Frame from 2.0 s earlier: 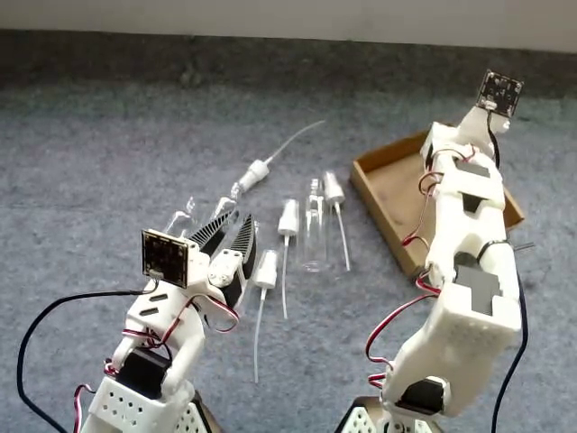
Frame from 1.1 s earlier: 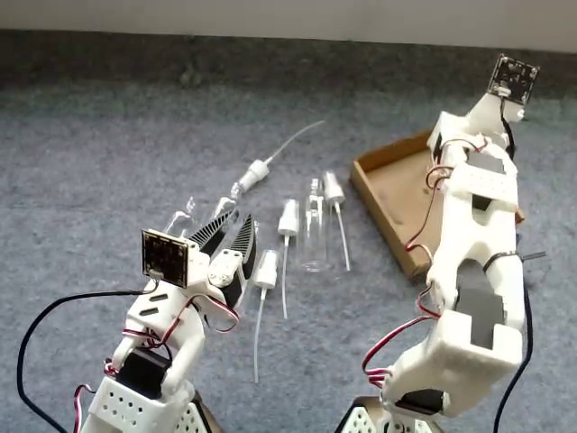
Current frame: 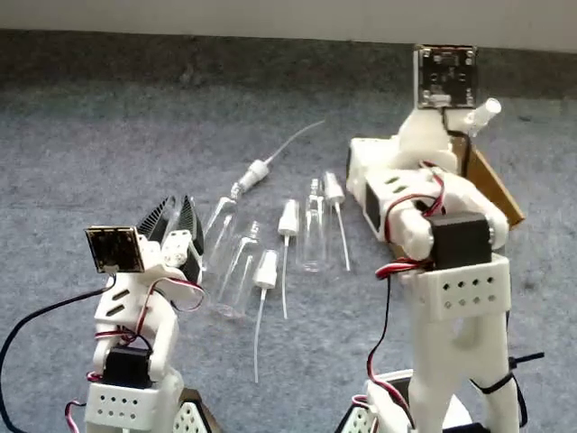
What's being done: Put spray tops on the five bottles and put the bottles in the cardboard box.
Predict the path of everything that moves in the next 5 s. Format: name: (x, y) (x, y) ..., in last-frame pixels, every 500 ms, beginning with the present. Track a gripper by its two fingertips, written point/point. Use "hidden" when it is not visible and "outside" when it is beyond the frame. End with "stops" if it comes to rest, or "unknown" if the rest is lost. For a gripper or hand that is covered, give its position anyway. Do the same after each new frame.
clear plastic bottle: (314, 228) (315, 229) (319, 231) (329, 229) (339, 226) (379, 290) (380, 330) hidden hidden hidden hidden
white spray top with tube: (337, 207) (337, 207) hidden hidden (313, 220) stops
right gripper: (370, 166)/(422, 164) (308, 212)/(351, 202) (299, 229)/(337, 222) (310, 228)/(345, 220) (322, 226)/(355, 216) (360, 293)/(394, 284) (362, 330)/(395, 320) (364, 334)/(397, 322) (359, 326)/(390, 311) (360, 336)/(390, 320) (351, 309)/(385, 295)

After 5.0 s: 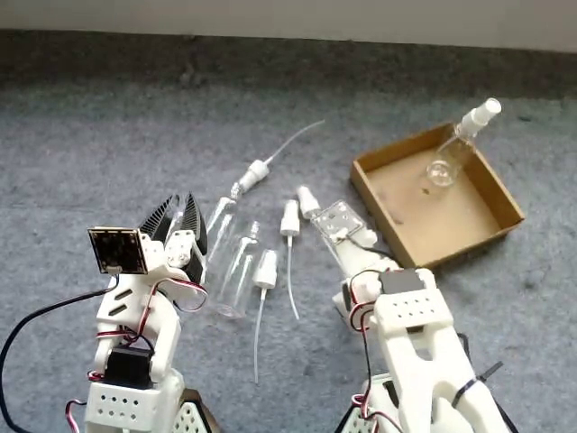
white spray top with tube: (290, 242) (290, 242) (290, 242) (290, 242) (290, 242) (290, 242) (287, 242) (285, 242) (281, 240) (278, 220) (281, 182)
left gripper: (174, 195)/(191, 193) (191, 201)/(207, 202) (181, 214)/(199, 216) (224, 206)/(242, 209) (251, 209)/(270, 215) (278, 213)/(298, 221) (278, 219)/(298, 227) (279, 222)/(298, 231) (276, 217)/(295, 224) (274, 191)/(294, 197) (275, 144)/(298, 149)
right gripper: (351, 309)/(385, 295) (343, 241)/(388, 235) (340, 245)/(386, 239) (352, 240)/(399, 239) (351, 242)/(399, 241) (351, 244)/(398, 243) (351, 244)/(398, 243) (351, 244)/(398, 243) (351, 244)/(398, 243) (351, 238)/(398, 237) (343, 225)/(390, 224)

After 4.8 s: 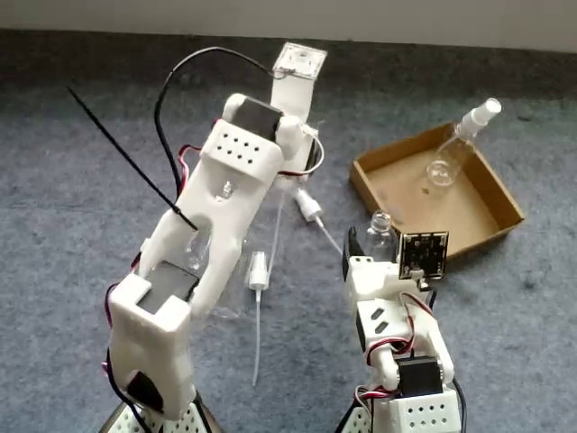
clear plastic bottle: (379, 254) (360, 246) (325, 250) (324, 252) (325, 257) (325, 257) (325, 257) (326, 256) (330, 253) stops
white spray top with tube: (283, 196) (277, 162) (246, 143) (291, 179) (273, 133) (288, 167) (305, 192) (315, 225) (318, 229) stops
left gripper: (279, 166)/(300, 171) (269, 110)/(296, 116) (222, 86)/(255, 88) (267, 140)/(301, 150) (236, 106)/(272, 106) (265, 135)/(297, 140) (287, 164)/(315, 173) (299, 204)/(324, 213) (300, 207)/(327, 216) (299, 211)/(327, 221) (299, 220)/(336, 237)
right gripper: (352, 227)/(399, 229) (331, 221)/(375, 217) (297, 227)/(336, 212) (292, 231)/(331, 213) (294, 241)/(328, 222) (294, 241)/(328, 222) (294, 241)/(328, 222) (296, 243)/(329, 223) (302, 242)/(333, 218) stops

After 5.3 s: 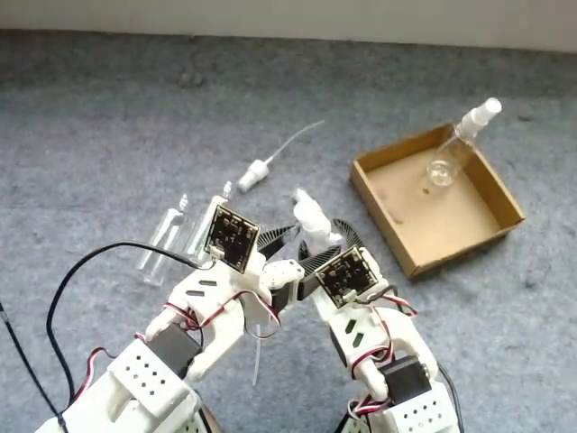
clear plastic bottle: (331, 253) (339, 252) (345, 247) (330, 232) (314, 216) (298, 200) (315, 207) (331, 214) (356, 210) (414, 184) (413, 181)
white spray top with tube: (317, 229) (328, 225) (341, 217) (327, 197) (313, 176) (298, 155) (318, 169) (337, 183) (366, 186) (424, 161) (424, 160)
left gripper: (298, 226)/(341, 246) (278, 219)/(321, 240) (271, 226)/(284, 232) (280, 238)/(292, 247) (289, 251)/(300, 262) (298, 264)/(307, 277) (293, 250)/(304, 259) (288, 235)/(300, 241) (286, 229)/(298, 234) stops
right gripper: (303, 244)/(334, 219) (312, 238)/(344, 216) (318, 234)/(355, 217) (300, 215)/(340, 200) (282, 197)/(326, 183) (263, 179)/(311, 165) (279, 184)/(333, 172) (295, 188)/(355, 179) (323, 186)/(387, 180) (389, 153)/(443, 156) (395, 153)/(442, 159)

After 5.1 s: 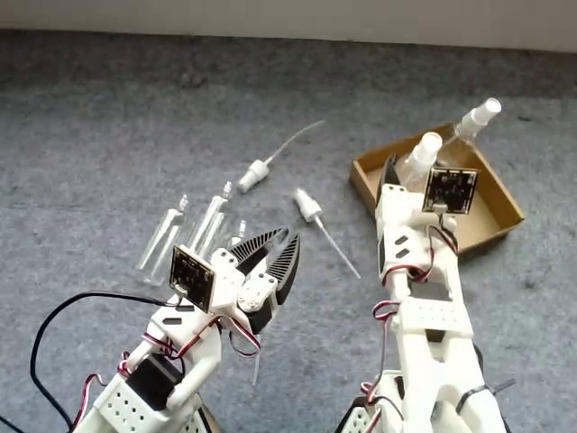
clear plastic bottle: (410, 181) (410, 168) (410, 162) (390, 168) (355, 178) (313, 201) (287, 222) (329, 204) (392, 170) hidden hidden
white spray top with tube: (420, 161) (419, 141) (419, 132) (398, 135) (362, 141) (320, 166) (296, 209) (339, 216) (400, 174) hidden hidden
left gripper: (286, 229)/(298, 234) (286, 229)/(298, 234) (286, 229)/(298, 234) (288, 230)/(300, 235) (291, 233)/(303, 238) (293, 245)/(305, 253) (292, 250)/(305, 259) (290, 236)/(302, 242) (287, 230)/(299, 234) stops
right gripper: (392, 155)/(439, 161) (390, 144)/(435, 149) (391, 138)/(434, 144) (367, 142)/(413, 145) (328, 150)/(377, 146) (281, 177)/(335, 167) (253, 207)/(303, 189) (299, 190)/(341, 173) (370, 156)/(413, 153) (383, 148)/(424, 149) (390, 146)/(430, 149)

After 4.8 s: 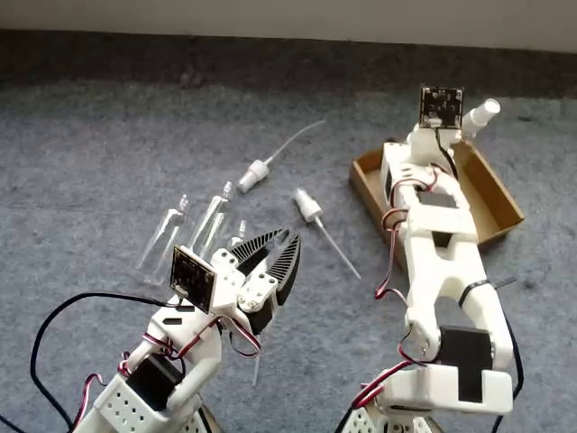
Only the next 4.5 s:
white spray top with tube: hidden hidden hidden hidden (417, 125) (426, 128) hidden hidden (427, 135) (427, 135)
left gripper: (286, 229)/(298, 234) (286, 229)/(298, 234) (286, 229)/(298, 234) (286, 229)/(298, 234) (286, 229)/(298, 234) (275, 223)/(288, 228) (247, 207)/(261, 213) (185, 209)/(198, 211) (122, 211)/(136, 210) (109, 211)/(123, 208)
right gripper: (390, 141)/(430, 144) (390, 154)/(429, 156) (388, 154)/(431, 156) (391, 151)/(435, 154) (394, 148)/(440, 152) (393, 137)/(440, 141) (374, 140)/(415, 136) (334, 184)/(373, 174) (295, 228)/(330, 212) (237, 251)/(271, 233)

